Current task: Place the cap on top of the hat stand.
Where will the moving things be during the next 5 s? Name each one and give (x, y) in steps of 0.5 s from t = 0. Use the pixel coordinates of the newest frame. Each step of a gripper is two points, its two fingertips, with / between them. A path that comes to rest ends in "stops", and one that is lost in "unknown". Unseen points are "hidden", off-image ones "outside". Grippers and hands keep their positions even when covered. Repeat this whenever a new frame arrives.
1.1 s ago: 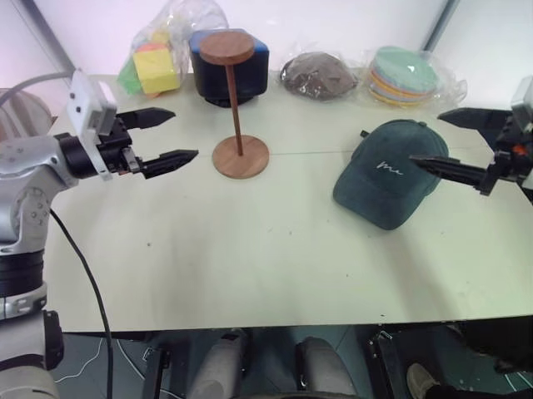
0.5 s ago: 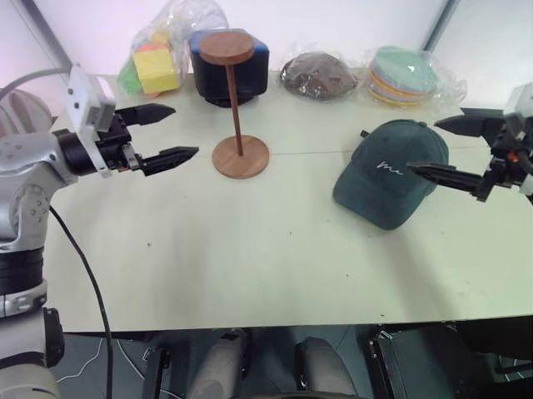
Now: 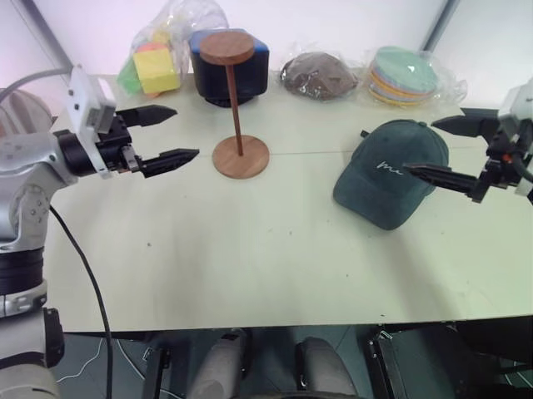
dark green baseball cap: (393, 173) (393, 173) (393, 173) (393, 173) (393, 173) (393, 173) (393, 173) (395, 175) (396, 174) (398, 171) (398, 156)
left gripper: (177, 112)/(200, 151) (184, 128)/(206, 164) (196, 147)/(216, 182) (198, 155)/(218, 190) (191, 155)/(212, 190) (183, 154)/(207, 190) (178, 153)/(203, 189) (177, 151)/(202, 187) (176, 147)/(202, 183) stops
right gripper: (431, 125)/(402, 166) (424, 155)/(395, 198) (411, 189)/(379, 225) (413, 197)/(376, 227) (407, 200)/(373, 227) (400, 203)/(370, 228) (401, 202)/(373, 225) (410, 201)/(383, 223) (416, 200)/(392, 219) (411, 203)/(399, 214) (409, 197)/(406, 201)

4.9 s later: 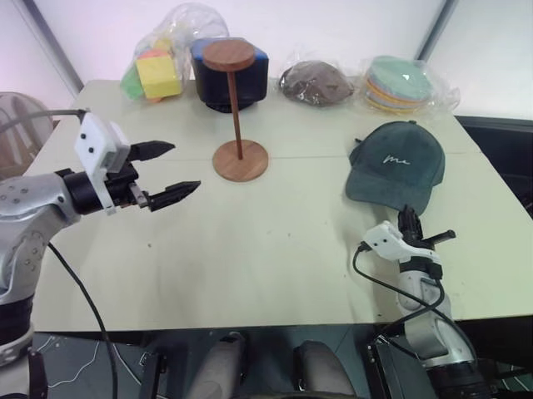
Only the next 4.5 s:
dark green baseball cap: (396, 166) (403, 114) (359, 33) (305, 15) (252, 14) (232, 37) (232, 49) (229, 64) (228, 87) (227, 99)
left gripper: (176, 146)/(202, 182) (169, 145)/(196, 177) (182, 159)/(207, 178) (187, 170)/(213, 186) (177, 176)/(203, 190) (175, 177)/(202, 191) (173, 179)/(199, 193) (170, 179)/(196, 194) stops
right gripper: (407, 204)/(404, 209) (416, 165)/(413, 169) (382, 91)/(379, 96) (336, 73)/(333, 78) (289, 67)/(286, 72) (262, 91)/(259, 96) (261, 103)/(258, 108) (259, 114)/(256, 118) (268, 106)/(248, 138) (273, 131)/(252, 165)

